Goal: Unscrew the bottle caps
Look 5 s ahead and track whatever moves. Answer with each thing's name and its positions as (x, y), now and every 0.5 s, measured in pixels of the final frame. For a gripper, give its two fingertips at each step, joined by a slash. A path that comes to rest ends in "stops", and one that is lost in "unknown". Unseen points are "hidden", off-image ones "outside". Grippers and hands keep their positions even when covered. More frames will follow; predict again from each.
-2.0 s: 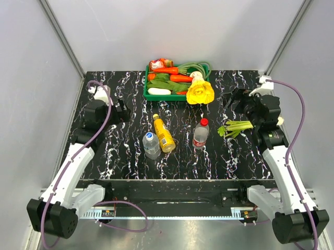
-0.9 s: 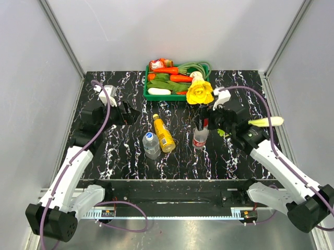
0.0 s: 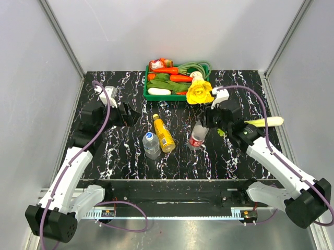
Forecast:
clear bottle with red label: (199, 134) (193, 115) (181, 112) (173, 115) (171, 114) (169, 113) (166, 109) (163, 107) (164, 108) (165, 110) (166, 110)
red bottle cap: hidden hidden hidden hidden hidden (183, 89) (179, 86) (177, 85) (178, 88) (181, 90) (182, 91)
robot's left gripper: (125, 112)/(140, 114) (131, 101)/(145, 107) (154, 101)/(161, 114) (171, 116)/(174, 130) (173, 125)/(175, 132) (167, 122)/(172, 129) (155, 115)/(164, 122) (149, 114)/(159, 120) (149, 115)/(159, 121) stops
robot's right gripper: (199, 116)/(205, 114) (199, 93)/(205, 91) (182, 93)/(187, 90) (179, 93)/(182, 90) (180, 91)/(184, 90) (183, 84)/(195, 82) (176, 82)/(188, 84) (176, 79)/(183, 82) (175, 80)/(182, 83) (174, 85)/(179, 88) (175, 83)/(181, 86)

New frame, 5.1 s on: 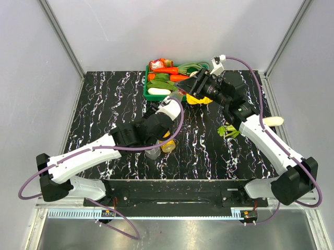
clear bottle with red label: (166, 110) (166, 110) (167, 112) (169, 115) (170, 118) (173, 121) (175, 124) (174, 121) (171, 117) (167, 112) (164, 108)
red bottle cap: (182, 91) (182, 91) (183, 92) (184, 93) (186, 94) (190, 95) (194, 96) (193, 93) (187, 91) (182, 88) (178, 87)
robot's left gripper: (151, 116)/(160, 123) (151, 117)/(160, 123) (152, 118)/(161, 125) (157, 120)/(166, 127) (165, 124)/(171, 131) (176, 133)/(177, 138) (178, 135)/(176, 140) (176, 129)/(177, 135) (169, 127)/(173, 132) (153, 118)/(160, 123) (146, 117)/(155, 123)
robot's right gripper: (175, 84)/(180, 86) (177, 85)/(179, 87) (178, 88)/(180, 89) (180, 88)/(182, 88) (181, 89)/(182, 87) (186, 94)/(186, 89) (189, 98)/(188, 90) (189, 100)/(192, 86) (193, 87)/(202, 82) (187, 87)/(196, 86) (182, 86)/(188, 89)

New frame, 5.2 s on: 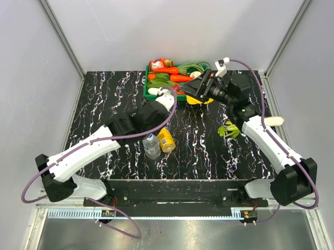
clear bottle with red label: (162, 106) (167, 110) (168, 111) (168, 112) (169, 113) (172, 117) (174, 124) (176, 129) (176, 131) (175, 130) (174, 121)
red bottle cap: (176, 87) (181, 91) hidden hidden hidden hidden hidden (200, 99) (203, 102) (211, 99) (211, 95)
robot's left gripper: (148, 117)/(157, 123) (149, 117)/(158, 124) (151, 118)/(160, 124) (152, 118)/(161, 124) (158, 119)/(166, 125) (166, 124)/(172, 130) (175, 131)/(178, 137) (178, 138)/(177, 144) (178, 140)/(176, 145) (176, 138)/(175, 143) (175, 132)/(176, 137)
robot's right gripper: (179, 86)/(185, 91) (178, 87)/(182, 92) (178, 89)/(180, 92) (179, 90)/(181, 91) (182, 88)/(184, 88) (185, 89)/(186, 88) (190, 94)/(189, 90) (195, 103)/(193, 97) (197, 106)/(194, 100) (204, 102)/(203, 95) (204, 93)/(206, 89)

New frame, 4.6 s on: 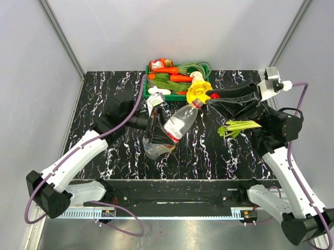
clear bottle with red label: (175, 130) (174, 117) (160, 99) (155, 95) (155, 94) (156, 94) (158, 97) (165, 103) (174, 108) (179, 113) (179, 114)
red bottle cap: (214, 96) (210, 94) hidden hidden (190, 136) (186, 131) (185, 128) stops
robot's left gripper: (176, 137)/(175, 143) (174, 126)/(176, 132) (159, 109)/(165, 114) (153, 104)/(160, 109) (154, 105)/(161, 109) (154, 105)/(161, 109) (156, 107)/(162, 112) (163, 114)/(169, 118) (172, 119)/(177, 123) (177, 123)/(181, 127) (177, 124)/(181, 129)
robot's right gripper: (207, 98)/(207, 91) (204, 95)/(206, 91) (199, 105)/(202, 104) (192, 124)/(196, 124) (188, 135)/(197, 137) (187, 132)/(200, 133) (189, 124)/(202, 124) (191, 106)/(202, 103) (188, 96)/(194, 92) (187, 92)/(190, 88) (188, 90)/(189, 89)

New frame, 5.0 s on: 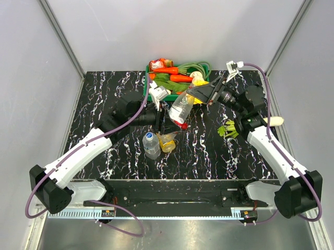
clear bottle with red label: (179, 114) (183, 117) (190, 119) (199, 113) (202, 110) stops
water bottle with blue and white cap: (151, 146) (151, 146) (151, 146) (151, 146) (151, 146) (151, 146) (151, 146) (151, 146) (154, 147) (159, 149) (162, 152)
robot's left gripper: (177, 124)/(181, 129) (175, 121)/(184, 131) (166, 112)/(177, 122) (162, 112)/(174, 122) (160, 113)/(173, 123) (159, 114)/(172, 123) (157, 115)/(171, 125) (152, 119)/(167, 128) (147, 130)/(161, 138) (147, 136)/(161, 144) (148, 140)/(160, 147)
robot's right gripper: (188, 90)/(189, 89) (188, 96)/(190, 94) (195, 99)/(199, 97) (202, 99)/(206, 96) (204, 95)/(209, 92) (205, 102)/(209, 100) (201, 106)/(216, 99) (205, 93)/(222, 86) (198, 97)/(212, 91) (195, 102)/(208, 97) (195, 102)/(207, 98)

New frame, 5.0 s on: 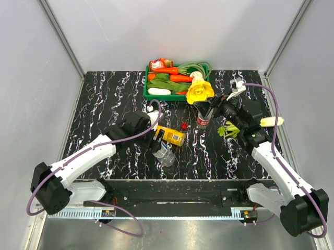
water bottle with blue and white cap: (162, 152) (164, 145) (173, 132) (179, 136) (179, 137) (178, 136) (174, 128) (178, 109) (182, 103) stops
robot's left gripper: (148, 140)/(160, 147) (150, 133)/(160, 140) (161, 118)/(168, 129) (169, 120)/(173, 131) (170, 121)/(174, 133) (160, 111)/(170, 127) (136, 99)/(153, 113) (152, 108)/(165, 118) (173, 111)/(179, 121) (182, 115)/(185, 124) (183, 117)/(186, 124)
robot's right gripper: (195, 102)/(207, 98) (191, 107)/(201, 100) (187, 121)/(189, 108) (178, 133)/(177, 121) (174, 136)/(172, 128) (173, 134)/(172, 129) (171, 127)/(171, 122) (175, 105)/(178, 102) (181, 98)/(183, 95) (184, 95)/(185, 92) (182, 96)/(185, 92)

